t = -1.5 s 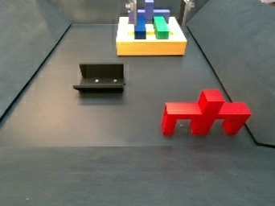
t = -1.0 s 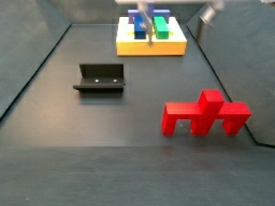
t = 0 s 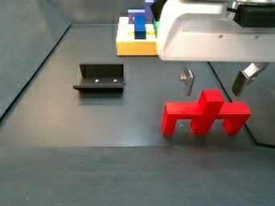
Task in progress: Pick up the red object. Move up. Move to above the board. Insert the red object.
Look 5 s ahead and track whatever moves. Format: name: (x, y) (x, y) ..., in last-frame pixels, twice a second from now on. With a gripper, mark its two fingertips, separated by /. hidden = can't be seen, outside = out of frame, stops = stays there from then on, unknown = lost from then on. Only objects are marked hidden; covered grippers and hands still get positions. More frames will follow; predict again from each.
red three-legged block: (206, 113) (206, 113) (206, 113) (207, 113) (209, 112) (207, 110) (205, 108) (208, 98) (225, 52) (243, 6) (209, 0)
gripper: (186, 91)/(232, 91) (187, 98)/(231, 99) (187, 102)/(230, 101) (188, 103)/(232, 101) (201, 102)/(220, 101) (200, 101)/(219, 101) (197, 98)/(216, 97) (196, 92)/(215, 92) (212, 51)/(236, 50) outside outside

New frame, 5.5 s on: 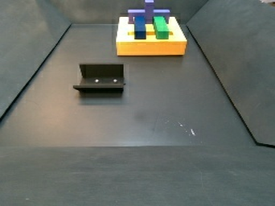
red three-legged block: hidden hidden hidden (156, 2) (153, 6) (152, 10) (152, 16) (152, 18) stops
gripper: outside outside outside outside outside outside (145, 5)/(157, 5) (145, 9)/(157, 8) stops

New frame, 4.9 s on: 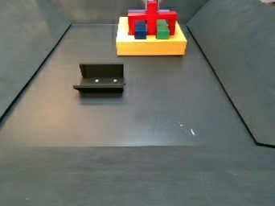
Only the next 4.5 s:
red three-legged block: (152, 19) (152, 20) (152, 20) (151, 19) (150, 19) (151, 19) (152, 20) (150, 22) (150, 25) (150, 26)
gripper: (145, 9)/(157, 9) (145, 10)/(156, 9) (145, 10)/(156, 9) (145, 9)/(156, 8) (143, 9)/(154, 8) (144, 9)/(155, 9) (145, 9)/(157, 9) (144, 13)/(154, 12) (144, 16)/(155, 15) (144, 17)/(155, 16)

